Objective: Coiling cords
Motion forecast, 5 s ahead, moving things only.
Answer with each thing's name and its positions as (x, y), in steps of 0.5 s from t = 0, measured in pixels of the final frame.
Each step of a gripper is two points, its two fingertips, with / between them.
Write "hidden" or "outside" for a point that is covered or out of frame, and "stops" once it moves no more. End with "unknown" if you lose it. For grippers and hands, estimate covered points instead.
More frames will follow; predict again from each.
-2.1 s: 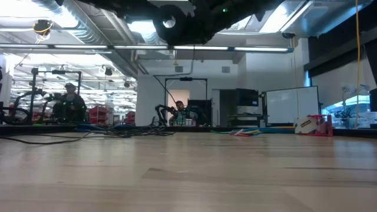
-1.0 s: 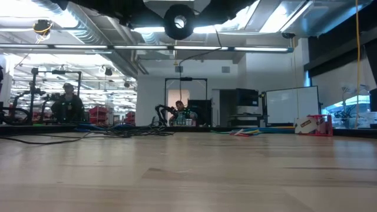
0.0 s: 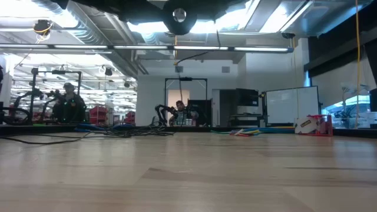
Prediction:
black spool: (180, 16) (180, 20) (180, 13) (181, 7) (181, 0) (180, 0) (179, 0) (182, 7) (193, 25) (204, 42) (201, 53)
robot's left gripper: (169, 17)/(169, 17) (169, 16)/(169, 16) (162, 9)/(163, 6) (186, 19)/(188, 18) (208, 37)/(211, 39) (204, 28)/(208, 31) (202, 41)/(203, 42) (193, 56)/(193, 57) (179, 53)/(179, 53) (176, 39)/(177, 39) (186, 36)/(186, 36)
robot's right gripper: (181, 8)/(181, 12) (182, 14)/(182, 15) outside/(185, 0) outside outside outside outside outside (209, 10)/(209, 10) (213, 37)/(213, 36) (209, 47)/(209, 47)

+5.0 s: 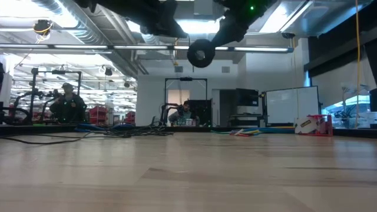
black spool: (201, 53) (195, 53) (189, 53) (183, 53) (179, 52) (175, 51) (172, 49) (171, 48) (173, 46) stops
robot's left gripper: (186, 36)/(186, 36) (186, 35)/(187, 35) (188, 37)/(192, 34) (176, 25)/(181, 26) (167, 34)/(170, 37) (166, 41)/(168, 44) (164, 35)/(166, 39) (164, 41)/(165, 45) (167, 41)/(167, 41) stops
robot's right gripper: (209, 47)/(209, 47) (203, 45)/(203, 45) (190, 48)/(191, 47) (193, 51)/(193, 51) (188, 51)/(188, 51) (185, 48)/(185, 48) (181, 46)/(181, 45) (181, 45)/(181, 45) (179, 40)/(179, 40) (180, 40)/(180, 40) (179, 40)/(181, 38)

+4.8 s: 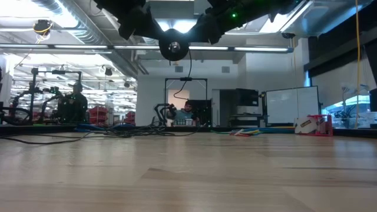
black spool: (174, 45) (174, 46) (177, 42) (181, 36) (188, 25) (188, 24) (188, 25) (188, 25) (188, 26) (191, 25) (203, 24)
black cord: (144, 127) (144, 127) (145, 127) (147, 126) (151, 125) stops
robot's left gripper: (169, 39)/(169, 39) (169, 39)/(169, 39) (169, 39)/(169, 39) (177, 26)/(177, 26) (180, 18)/(180, 18) (181, 17)/(181, 17) (181, 17)/(181, 17) (181, 17)/(181, 17) (181, 16)/(181, 16) (180, 13)/(181, 13) (190, 41)/(195, 40)
robot's right gripper: (178, 39)/(180, 37) (180, 41)/(182, 38) (195, 30)/(198, 27) outside (199, 8)/(198, 11) (195, 6)/(194, 9) (194, 9)/(193, 10) (193, 16)/(192, 17) (192, 18)/(192, 18) (194, 19)/(194, 19) (208, 14)/(208, 14)

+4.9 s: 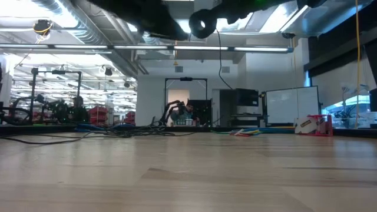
black spool: (203, 24) (203, 24) (203, 24) (202, 23) (201, 23) (199, 22) (198, 22) (197, 15) (199, 0) (203, 0) (207, 0)
robot's left gripper: (181, 37)/(185, 37) (205, 61)/(212, 62) (221, 63)/(228, 64) (210, 77)/(211, 77) (186, 62)/(186, 62) (203, 82)/(204, 82) (204, 82)/(210, 84) (204, 82)/(210, 84) (211, 74)/(217, 76) (215, 70)/(221, 72) (218, 65)/(222, 68)
robot's right gripper: (207, 14)/(207, 14) (208, 14)/(208, 14) (208, 14)/(208, 14) (206, 11)/(206, 10) (206, 14)/(206, 13) (206, 15)/(206, 14) (206, 15)/(206, 14) (202, 9)/(202, 9) outside outside outside

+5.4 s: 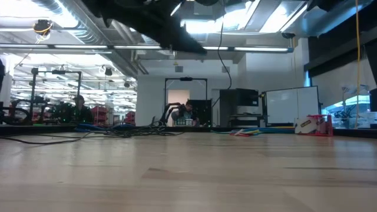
black spool: (207, 0) (207, 0) (207, 0) (206, 0) (206, 0) (207, 0) (206, 0) (206, 2) (207, 12) (202, 22) (193, 37)
black cord: (150, 123) (150, 123) (150, 123) (150, 123) (150, 123) (151, 123) (150, 123) (147, 124) (143, 124) stops
robot's left gripper: (203, 55)/(205, 57) (220, 52)/(224, 51) (226, 44)/(229, 41) (224, 44)/(228, 43) (217, 53)/(222, 54) (221, 55)/(226, 55) (222, 57)/(222, 57) (197, 62)/(198, 62) (174, 40)/(174, 40) (172, 20)/(173, 20) (176, 19)/(177, 19)
robot's right gripper: outside outside outside outside outside outside outside outside (213, 2)/(213, 2) (212, 16)/(212, 16) (198, 32)/(198, 32)

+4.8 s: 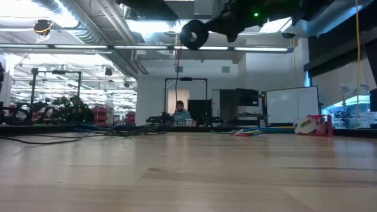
black spool: (194, 35) (193, 41) (190, 39) (188, 32) (188, 24) (191, 11) (197, 4) (200, 9) (197, 25) (191, 49) (191, 79)
robot's left gripper: (176, 18)/(177, 18) (175, 24)/(175, 24) (193, 21)/(193, 21) (201, 29)/(201, 28) (206, 37)/(206, 37) (198, 54)/(199, 54) (195, 59)/(195, 59) (180, 52)/(180, 52) (170, 26)/(170, 26) (170, 36)/(170, 36) (169, 80)/(169, 80)
robot's right gripper: (203, 28)/(203, 28) (200, 35)/(200, 35) (198, 34)/(198, 33) (197, 29)/(197, 29) (195, 18)/(195, 18) (198, 5)/(198, 5) outside outside (209, 11)/(209, 11) (202, 36)/(202, 36) (203, 86)/(204, 86)

